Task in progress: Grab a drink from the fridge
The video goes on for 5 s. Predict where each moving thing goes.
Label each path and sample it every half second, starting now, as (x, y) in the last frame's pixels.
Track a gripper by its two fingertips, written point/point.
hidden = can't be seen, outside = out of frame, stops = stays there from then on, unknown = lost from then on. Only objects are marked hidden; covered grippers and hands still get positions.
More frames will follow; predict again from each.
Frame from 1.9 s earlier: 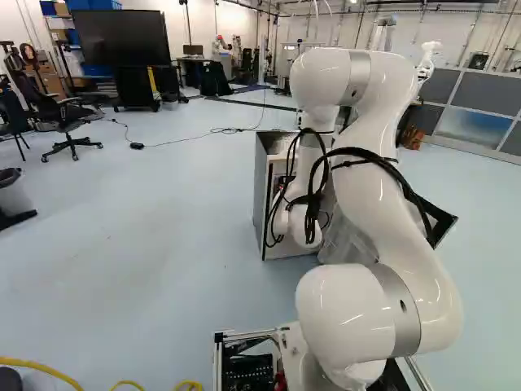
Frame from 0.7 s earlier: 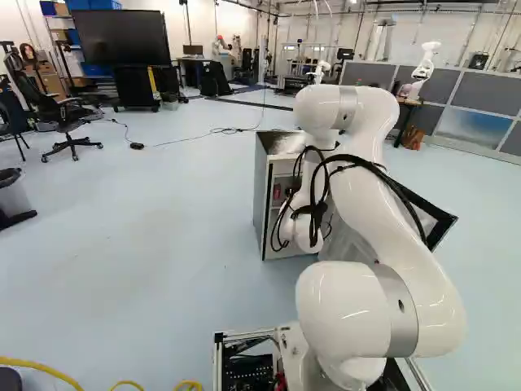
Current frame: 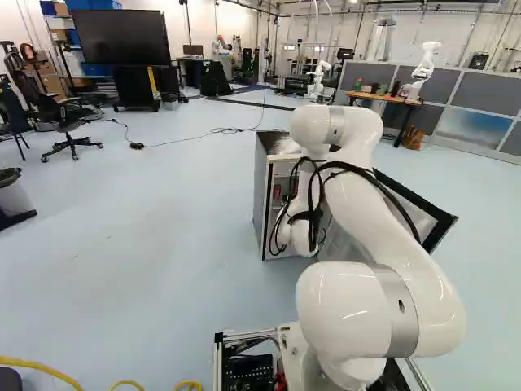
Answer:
robot's right gripper: (286, 206)/(312, 207) (284, 210)/(310, 211) (286, 213)/(311, 214) (288, 208)/(313, 210) (289, 200)/(314, 202) (291, 196)/(315, 199) (293, 195)/(316, 197) (296, 194)/(318, 197) (299, 194)/(321, 198) stops

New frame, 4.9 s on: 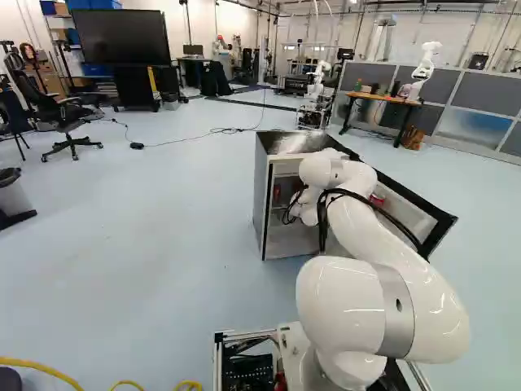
robot's right gripper: (301, 191)/(322, 197) (301, 191)/(322, 197) (305, 191)/(318, 195) (308, 192)/(316, 194) (309, 192)/(317, 194) (309, 192)/(317, 194) (306, 191)/(314, 193) (302, 190)/(311, 192) (298, 189)/(307, 191) (293, 189)/(303, 190) (291, 186)/(302, 187)

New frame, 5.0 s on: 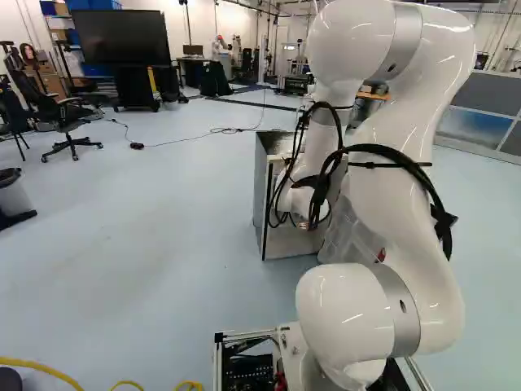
robot's right gripper: (291, 186)/(302, 187) (293, 182)/(305, 183) (294, 175)/(306, 176) (295, 168)/(307, 169) (295, 164)/(306, 165) (294, 160)/(306, 162) (294, 156)/(305, 158) (292, 158)/(303, 160) (292, 155)/(303, 156) (293, 149)/(303, 150) (293, 146)/(303, 148)

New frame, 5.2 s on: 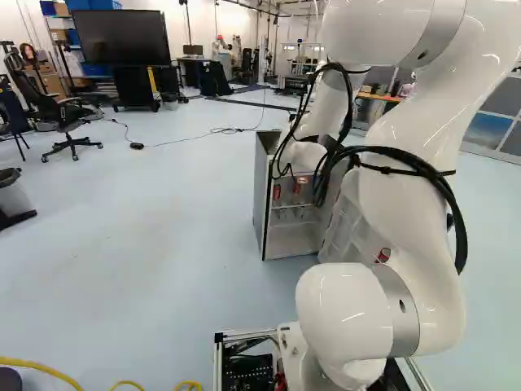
robot's right gripper: (293, 146)/(303, 148) (293, 145)/(303, 147) (293, 144)/(302, 146) (285, 143)/(312, 148) (287, 140)/(316, 145) (298, 137)/(329, 143) (312, 139)/(344, 148) (327, 141)/(359, 153) (341, 143)/(373, 158) (352, 153)/(383, 172) (364, 156)/(395, 178)

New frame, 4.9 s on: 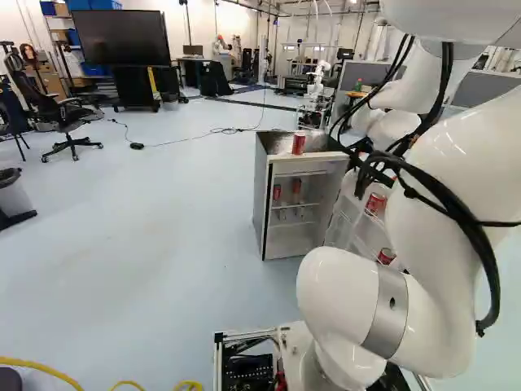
mini fridge door: (381, 230) (381, 230) (381, 230) (381, 230) (381, 230) (381, 230) (379, 230) (371, 232) (362, 233) (350, 234) (328, 233)
robot's right gripper: (361, 156)/(392, 177) (374, 157)/(405, 178) (386, 156)/(416, 178) (394, 162)/(424, 185) (402, 170)/(431, 193) (407, 176)/(435, 200) (406, 180)/(434, 204) (401, 186)/(430, 211) (390, 190)/(419, 216) (377, 193)/(406, 219) (364, 194)/(394, 220)

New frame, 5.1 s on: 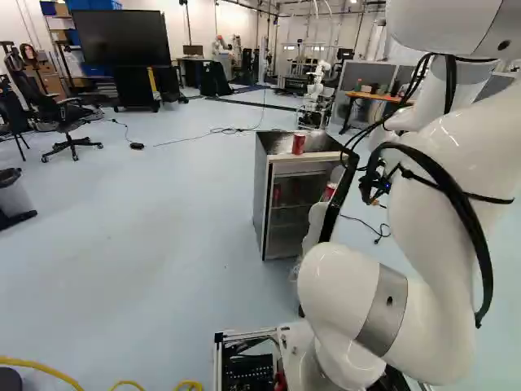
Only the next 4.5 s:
mini fridge door: (323, 233) (312, 228) (308, 222) (306, 215) (305, 210) stops
robot's right gripper: (362, 194)/(391, 220) (350, 196)/(380, 220) (337, 202)/(371, 222) (326, 204)/(361, 217) (313, 202)/(346, 208) (296, 197)/(327, 197) (281, 188)/(311, 185) (276, 179)/(305, 176) (276, 174)/(304, 171) (276, 171)/(304, 168)

